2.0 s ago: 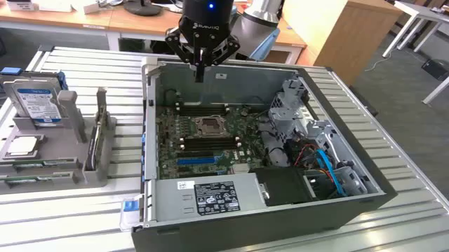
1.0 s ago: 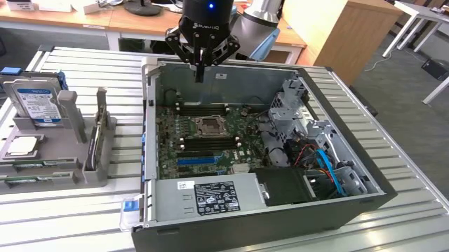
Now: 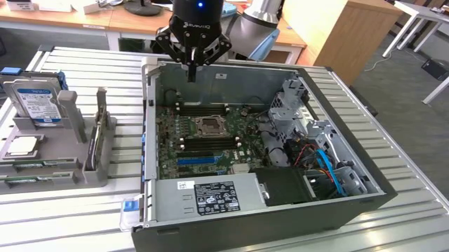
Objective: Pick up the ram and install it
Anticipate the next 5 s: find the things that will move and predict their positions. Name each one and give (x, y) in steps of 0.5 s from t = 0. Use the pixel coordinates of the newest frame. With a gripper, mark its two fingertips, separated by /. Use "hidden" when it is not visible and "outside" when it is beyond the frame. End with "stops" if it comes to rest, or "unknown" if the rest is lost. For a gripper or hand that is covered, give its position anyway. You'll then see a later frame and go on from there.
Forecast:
black Robotiq gripper: (189, 81)/(194, 81) (182, 81)/(186, 81) (173, 81)/(178, 81) (164, 81)/(168, 81) (154, 81)/(158, 81) (144, 81)/(149, 81) (134, 80)/(139, 80) (123, 80)/(128, 80) (112, 80)/(117, 80) (100, 80)/(106, 80) (88, 79)/(93, 79)

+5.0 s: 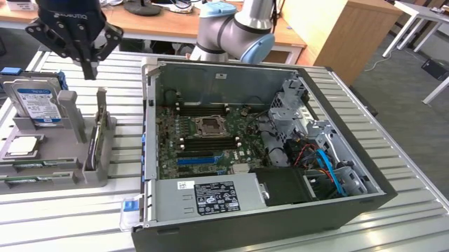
black Robotiq gripper: (88, 79)/(93, 79) (74, 79)/(80, 79) (62, 79)/(67, 79) (50, 79)/(55, 79) (40, 79)/(46, 79) (32, 79)/(39, 79) (28, 79)/(34, 79) (26, 80)/(33, 80) (24, 82)/(31, 82) (21, 85)/(28, 85) (18, 89)/(25, 89)

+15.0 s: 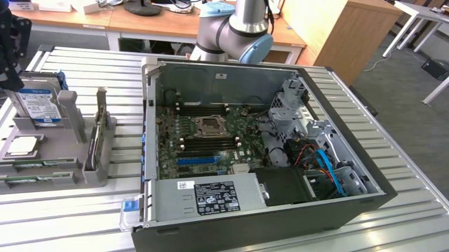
black Robotiq gripper: (15, 91)/(20, 87) (13, 91)/(20, 87) (12, 91)/(19, 87) (12, 91)/(17, 87) (11, 91)/(17, 87) (11, 91)/(17, 87) (10, 92)/(18, 86) (8, 95)/(19, 85) (8, 97)/(20, 85) (10, 101)/(22, 89) (12, 105)/(24, 92)

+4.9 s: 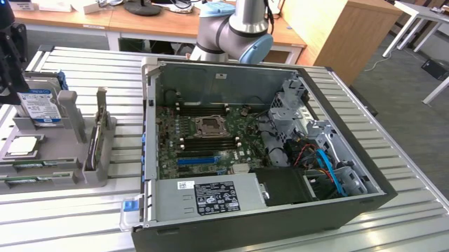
black Robotiq gripper: (12, 104)/(24, 92) (14, 108)/(26, 95) (16, 111)/(28, 99) (18, 114)/(29, 102) (20, 117)/(31, 105) (21, 120)/(32, 108) (23, 122)/(33, 110) (24, 124)/(34, 112) stops

